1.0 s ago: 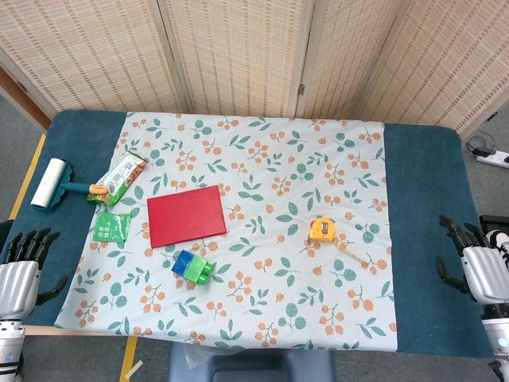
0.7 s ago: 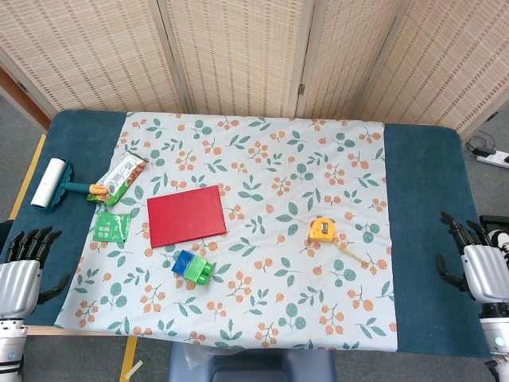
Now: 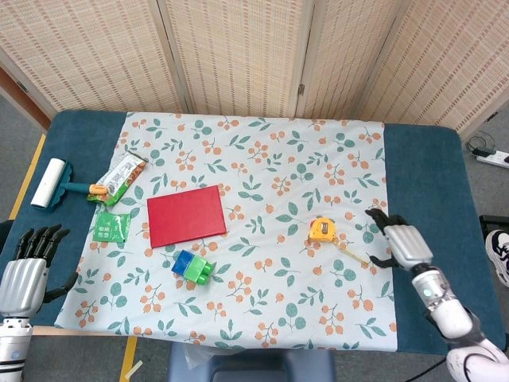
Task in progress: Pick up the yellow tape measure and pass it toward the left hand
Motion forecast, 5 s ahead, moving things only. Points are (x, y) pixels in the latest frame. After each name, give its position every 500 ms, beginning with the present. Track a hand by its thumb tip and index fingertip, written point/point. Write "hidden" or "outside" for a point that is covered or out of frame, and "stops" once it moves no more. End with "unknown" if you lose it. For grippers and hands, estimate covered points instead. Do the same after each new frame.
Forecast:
yellow tape measure: (322, 230) (322, 230) (322, 230) (319, 227) (305, 223) (273, 228) (254, 230) (245, 234) stops
left robot hand: (76, 273)/(69, 231) (78, 272)/(71, 230) (73, 273)/(66, 231) (73, 272)/(65, 228) (122, 255)/(119, 210) (186, 246)/(190, 195) (226, 251)/(234, 202) (238, 248)/(245, 200) stops
right robot hand: (371, 257)/(366, 211) (338, 248)/(329, 206) (326, 244)/(317, 205) (323, 238)/(315, 209) (307, 235)/(302, 208) (277, 241)/(272, 211) (257, 243)/(252, 213) (249, 248)/(242, 217) stops

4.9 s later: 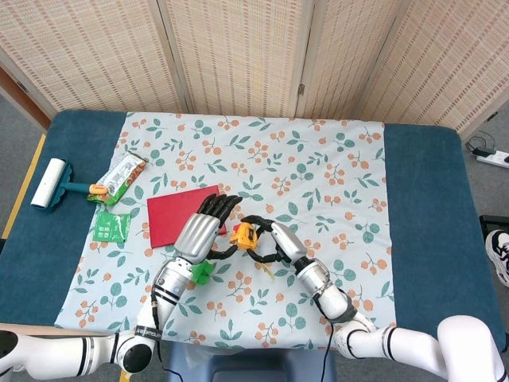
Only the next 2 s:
yellow tape measure: (244, 236) (246, 235) (247, 234) (251, 232) (273, 230)
left robot hand: (236, 247)/(242, 198) (232, 243)/(239, 209) (229, 240)/(233, 228) (227, 236)/(229, 232) (205, 221)/(206, 217)
right robot hand: (247, 250)/(241, 220) (249, 248)/(242, 218) (251, 247)/(244, 217) (254, 245)/(247, 216) (278, 243)/(271, 214)

